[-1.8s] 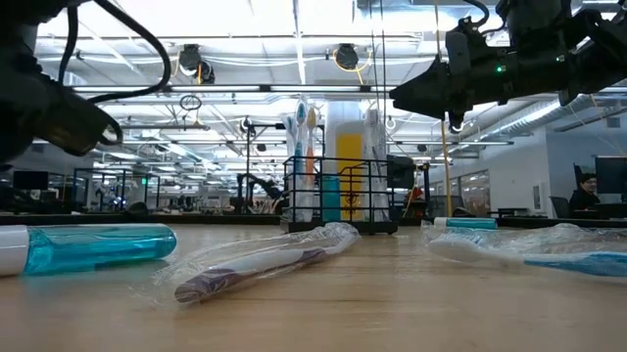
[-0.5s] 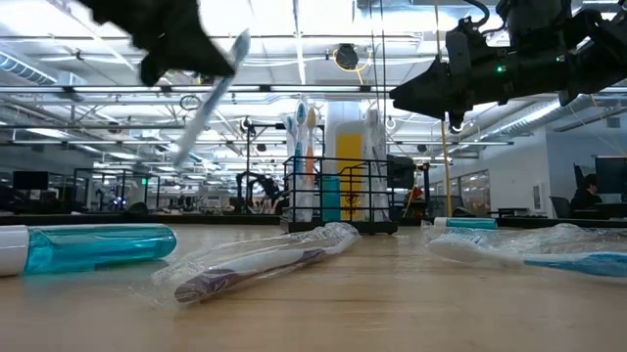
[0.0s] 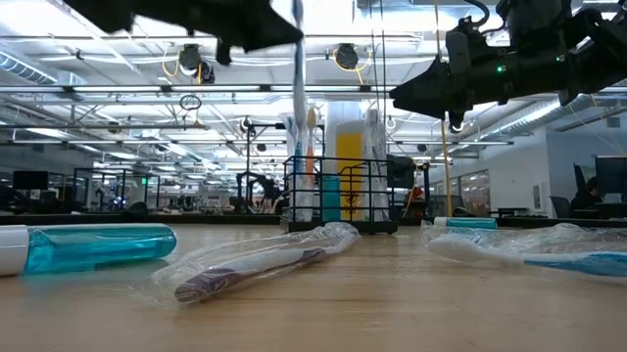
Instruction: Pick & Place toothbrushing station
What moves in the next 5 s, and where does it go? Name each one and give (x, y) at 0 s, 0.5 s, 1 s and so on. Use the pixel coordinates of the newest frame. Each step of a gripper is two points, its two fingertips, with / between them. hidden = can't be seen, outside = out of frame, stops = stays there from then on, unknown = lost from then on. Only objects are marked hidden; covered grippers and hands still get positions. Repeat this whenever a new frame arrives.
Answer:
wrapped blue and white toothbrush: (300, 66) (307, 130) (305, 139) (303, 149) (302, 156) stops
robot's left gripper: (302, 36)/(302, 36) (314, 99)/(315, 99) (309, 125)/(312, 124) (304, 139)/(306, 138) (305, 137)/(312, 136) (283, 111)/(297, 104) (225, 100)/(225, 70) (134, 142)/(117, 120) (86, 157)/(34, 145) (47, 192)/(6, 186) (12, 262)/outside

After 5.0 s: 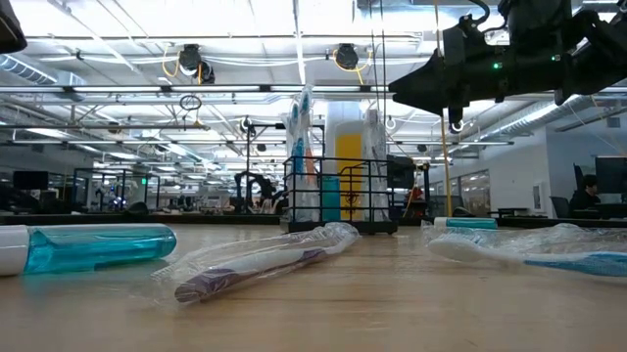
teal mouthwash bottle with white cap: (78, 248) (100, 248) (172, 151) (263, 107) (314, 81) (338, 54) (348, 51) (361, 50) (377, 50) stops
robot's left gripper: (12, 262)/outside (24, 257)/(10, 264) (115, 149)/(108, 146) (224, 100)/(222, 98) (281, 74)/(278, 75) (302, 65)/(298, 69) (316, 53)/(312, 60) (335, 41)/(331, 48) (346, 47)/(342, 56) stops
robot's right gripper: (391, 85)/(395, 94) (391, 85)/(395, 94) (391, 76)/(391, 87) (408, 14)/(396, 31) (390, 46)/(385, 58) (385, 61)/(385, 74) (389, 42)/(382, 71) (390, 35)/(382, 67) (389, 38)/(383, 62) (388, 46)/(383, 63) (387, 48)/(384, 62)

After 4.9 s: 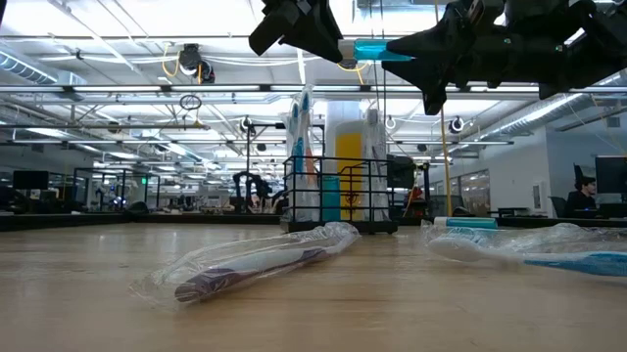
teal mouthwash bottle with white cap: (376, 50) (375, 51) (376, 38) (377, 17) (388, 1) (346, 2) hidden hidden hidden hidden hidden
robot's left gripper: (342, 50)/(339, 58) (343, 48)/(339, 60) (332, 33)/(329, 50) outside outside outside outside outside outside outside outside
robot's right gripper: (387, 48)/(384, 62) (387, 50)/(384, 61) (387, 51)/(384, 62) (388, 36)/(384, 47) outside/(388, 2) outside/(352, 9) outside outside outside outside outside

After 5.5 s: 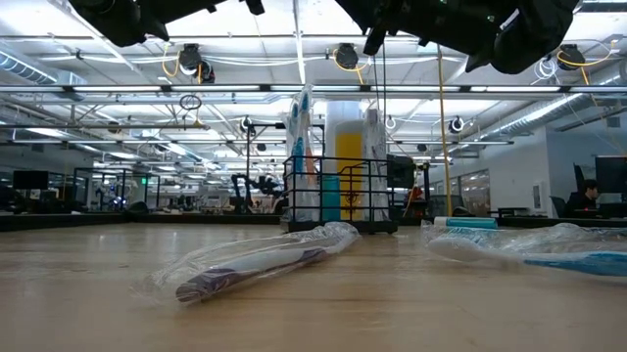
teal mouthwash bottle with white cap: hidden hidden (323, 6) (326, 29) (335, 66) (339, 101) (332, 103) (324, 108) (324, 120) (330, 120) (333, 136)
robot's left gripper: outside outside outside (328, 10)/(330, 3) (345, 65)/(350, 60) (344, 89)/(349, 83) (333, 71)/(337, 65) (314, 96)/(314, 90) (329, 109)/(326, 103) (341, 93)/(339, 88) (342, 130)/(341, 127)
robot's right gripper: outside outside outside/(329, 14) (369, 58)/(365, 73) (397, 113)/(395, 123) (397, 113)/(395, 123) (397, 114)/(395, 123) (392, 107)/(390, 116) (388, 100)/(385, 110) stops

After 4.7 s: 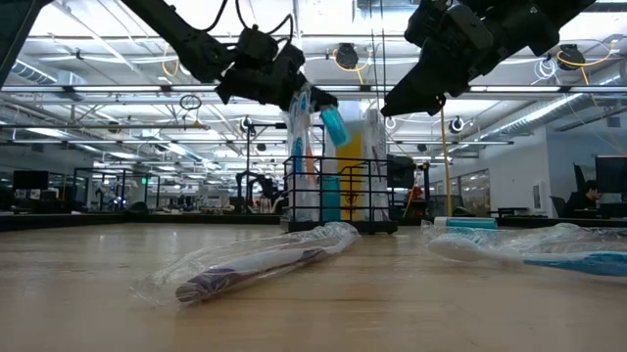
teal mouthwash bottle with white cap: (332, 120) (332, 133) (333, 139) (335, 151) (339, 168) (348, 195) (351, 203) stops
wrapped blue and white toothbrush: (297, 159) (296, 158) (294, 156) (294, 155) (295, 154) (296, 154) (295, 141) (294, 123) (294, 107) (293, 90) (281, 177)
robot's left gripper: (338, 105)/(336, 101) (342, 121)/(339, 116) (340, 124)/(336, 118) (342, 143)/(339, 139) (345, 149)/(342, 146) (343, 157)/(341, 154) (340, 141)/(338, 138) (326, 84)/(328, 79) (311, 50)/(314, 41) (321, 66)/(326, 61) (316, 87)/(323, 84)

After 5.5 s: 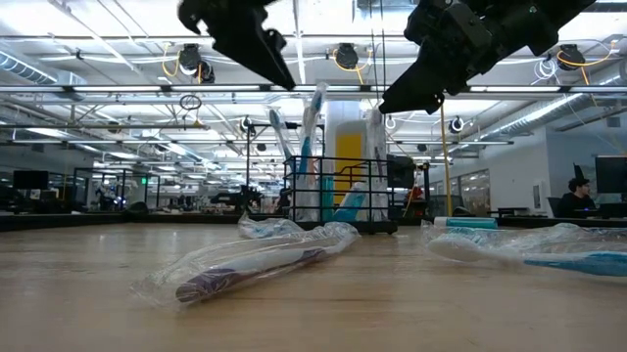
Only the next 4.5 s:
wrapped blue and white toothbrush: (271, 229) (273, 230) (275, 231) (277, 164) (279, 96) (281, 29) (287, 75) (292, 122) (297, 159) (297, 160)
robot's left gripper: (292, 90)/(282, 85) (296, 145)/(277, 146) (292, 231)/(270, 242) (270, 235)/(263, 238) (272, 68)/(271, 68) outside (295, 52)/(295, 52) (297, 103)/(298, 103) (294, 117)/(296, 116) (285, 106)/(295, 102)
robot's right gripper: (386, 97)/(383, 107) (384, 94)/(382, 105) (384, 94)/(382, 105) (385, 96)/(383, 106) (385, 96)/(383, 106) (385, 96)/(383, 106) (385, 96)/(383, 106) (385, 96)/(383, 106) (386, 111)/(389, 118) (385, 109)/(389, 119)

